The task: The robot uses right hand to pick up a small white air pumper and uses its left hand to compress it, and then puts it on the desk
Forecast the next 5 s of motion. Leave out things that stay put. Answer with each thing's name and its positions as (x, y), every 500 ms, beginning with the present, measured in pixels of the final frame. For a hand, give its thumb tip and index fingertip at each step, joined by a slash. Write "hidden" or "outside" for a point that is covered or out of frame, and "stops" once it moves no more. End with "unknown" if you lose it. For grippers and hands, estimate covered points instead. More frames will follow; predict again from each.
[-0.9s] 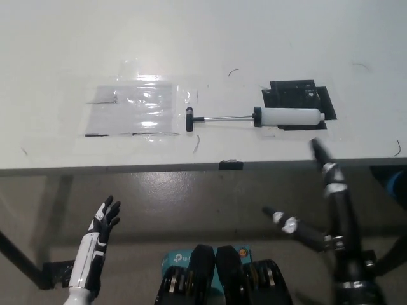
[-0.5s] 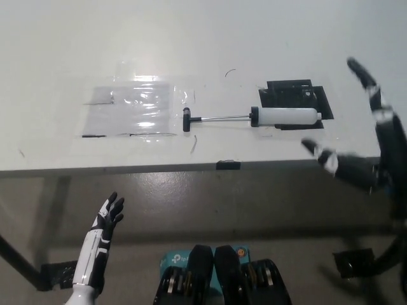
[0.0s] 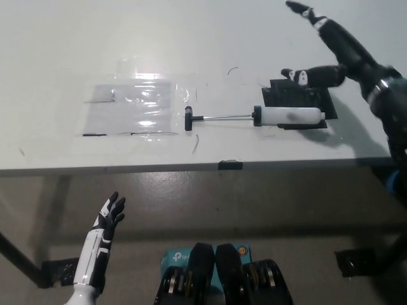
small white air pump: (262, 117) (262, 117) (262, 117) (262, 117) (265, 103) (263, 98) (268, 74) (260, 72) (235, 101) (226, 130) (227, 142)
left robot hand: (109, 216)/(116, 193) (109, 211)/(116, 187) (108, 210)/(114, 186) (106, 210)/(113, 186) (103, 209)/(110, 185) (100, 205)/(107, 179) (98, 208)/(105, 181) (95, 205)/(102, 178) (77, 179)/(86, 142) (60, 146)/(74, 93) (60, 142)/(78, 75)
right robot hand: (282, 72)/(287, 3) (285, 98)/(277, 46) (277, 125)/(270, 79) (277, 133)/(269, 90) (281, 120)/(281, 86) (285, 117)/(286, 87) (289, 101)/(284, 64) (286, 104)/(274, 60) (270, 126)/(247, 84) (274, 147)/(250, 112) (277, 157)/(246, 126)

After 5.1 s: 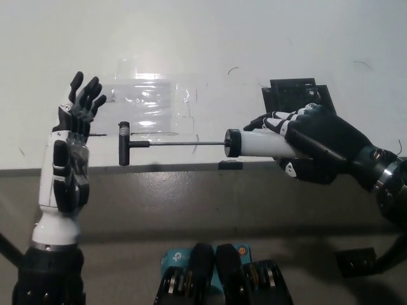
small white air pump: (228, 143) (224, 147) (225, 149) (219, 144) (223, 146) (257, 128) (286, 107) (290, 104) (288, 108) stops
left robot hand: (60, 142)/(79, 73) (87, 143)/(105, 77) (105, 144)/(121, 81) (156, 138)/(160, 91) (172, 161)/(167, 100) (107, 166)/(107, 107) (85, 201)/(85, 147) (96, 220)/(97, 171) (96, 223)/(96, 172) (95, 221)/(97, 171) (93, 218)/(101, 170)
right robot hand: (277, 159)/(245, 128) (271, 163)/(238, 132) (270, 166)/(235, 135) (238, 159)/(208, 121) (240, 159)/(223, 129) (269, 143)/(237, 105) (296, 124)/(275, 86) (294, 121)/(284, 86) (281, 119)/(271, 69) (278, 115)/(275, 38) (259, 193)/(281, 108)

